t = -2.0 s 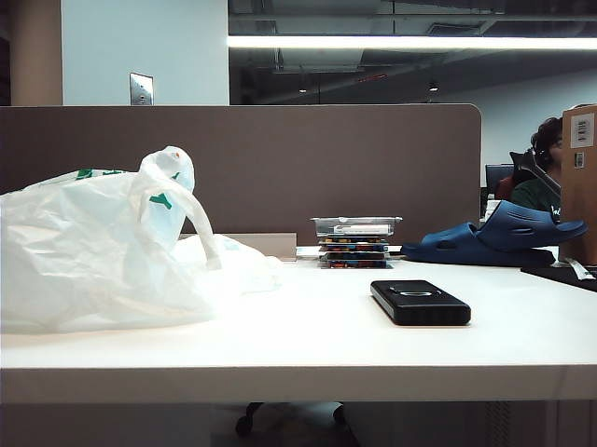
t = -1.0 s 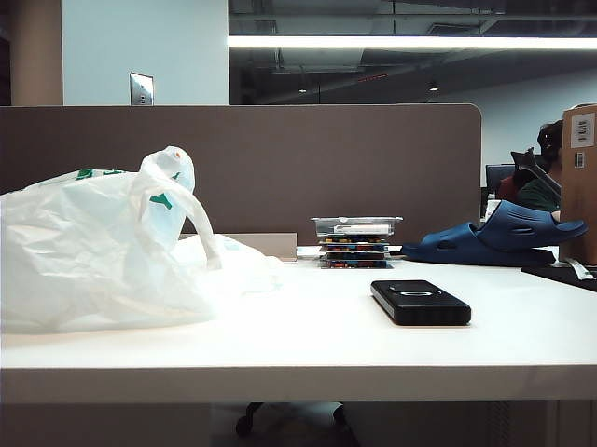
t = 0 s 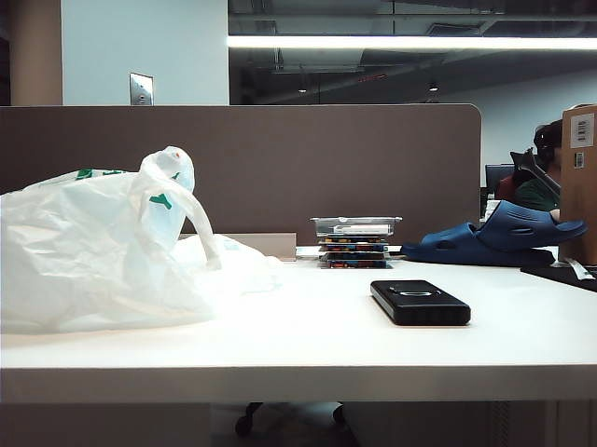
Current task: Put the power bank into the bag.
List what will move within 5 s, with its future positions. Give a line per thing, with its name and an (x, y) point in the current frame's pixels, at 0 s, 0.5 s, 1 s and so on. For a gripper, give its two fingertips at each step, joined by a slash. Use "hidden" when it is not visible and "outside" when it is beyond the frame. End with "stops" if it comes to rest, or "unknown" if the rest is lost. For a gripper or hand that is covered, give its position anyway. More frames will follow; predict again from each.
robot's right gripper: outside outside (449, 48)/(450, 49) (435, 111)/(436, 111) (405, 172)/(434, 177) (383, 174)/(460, 183) (372, 195)/(448, 204) (372, 234)/(449, 239) (369, 254)/(445, 257) (367, 277)/(442, 282) (369, 295)/(444, 298)

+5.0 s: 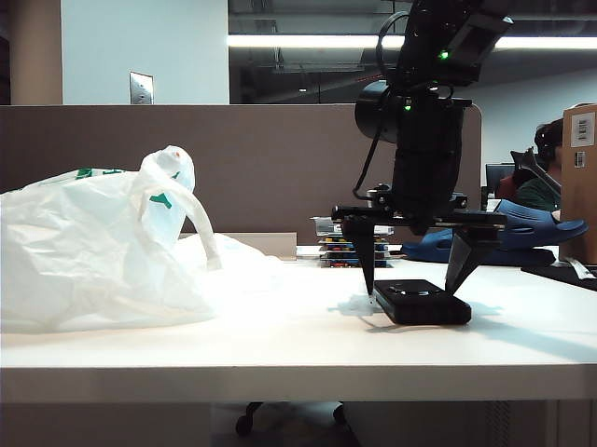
black power bank: (422, 302) (422, 302) (423, 303) (425, 303) (426, 302) (426, 285) (425, 257) (416, 253) (397, 248) (393, 248) (378, 245)
robot's left gripper: outside outside outside outside outside outside outside outside (147, 87)/(179, 85) (159, 141)/(193, 155) (170, 180)/(177, 183)
robot's right gripper: (369, 295)/(444, 299) (371, 303)/(446, 306) (374, 307)/(449, 308) (384, 308)/(446, 308) (387, 307)/(445, 307) (386, 288)/(443, 287) (384, 257)/(441, 258) (375, 252)/(431, 256) (358, 244)/(412, 251) (355, 244)/(408, 252) (353, 244)/(406, 252)

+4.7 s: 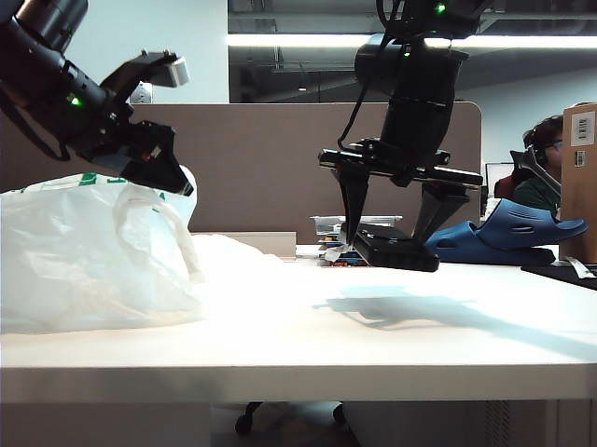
black power bank: (393, 248) (365, 243) (338, 238) (301, 227) (268, 229) (241, 246) (231, 263) (229, 286) (232, 304) (234, 310) (234, 310)
white plastic bag: (119, 253) (135, 247) (150, 240) (178, 233) (185, 226) (172, 220) (166, 229) (162, 243) (164, 249) (167, 248) (170, 246)
robot's left gripper: (157, 173)/(190, 189) (184, 177)/(187, 178) (216, 152)/(217, 153) (228, 127)/(229, 127) (245, 89)/(245, 87) (249, 69)/(248, 67) (242, 110)/(243, 109) (245, 127)/(246, 126) (243, 130)/(247, 126) (241, 135)/(245, 131) (227, 127)/(242, 120)
robot's right gripper: (354, 244)/(407, 251) (337, 240)/(390, 253) (296, 226)/(348, 251) (260, 207)/(310, 243) (234, 189)/(280, 226) (227, 211)/(271, 242) (206, 224)/(249, 257) (193, 258)/(236, 291) (189, 264)/(246, 304) (224, 236)/(283, 277) (288, 200)/(346, 237)

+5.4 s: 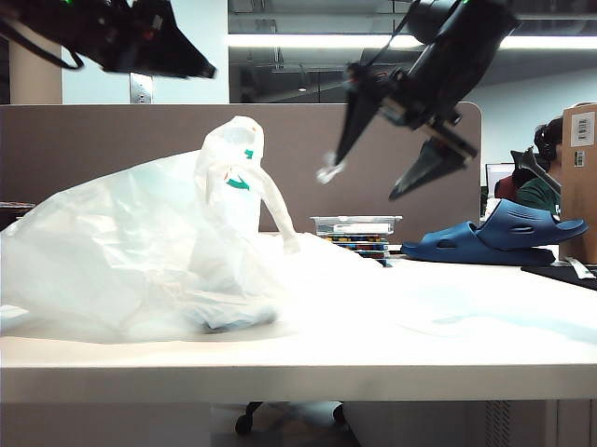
robot's left gripper: (187, 73)/(212, 73) outside outside outside outside outside outside outside outside outside outside
robot's right gripper: (336, 165)/(390, 200) (466, 102)/(468, 102) outside outside outside outside outside outside outside outside outside

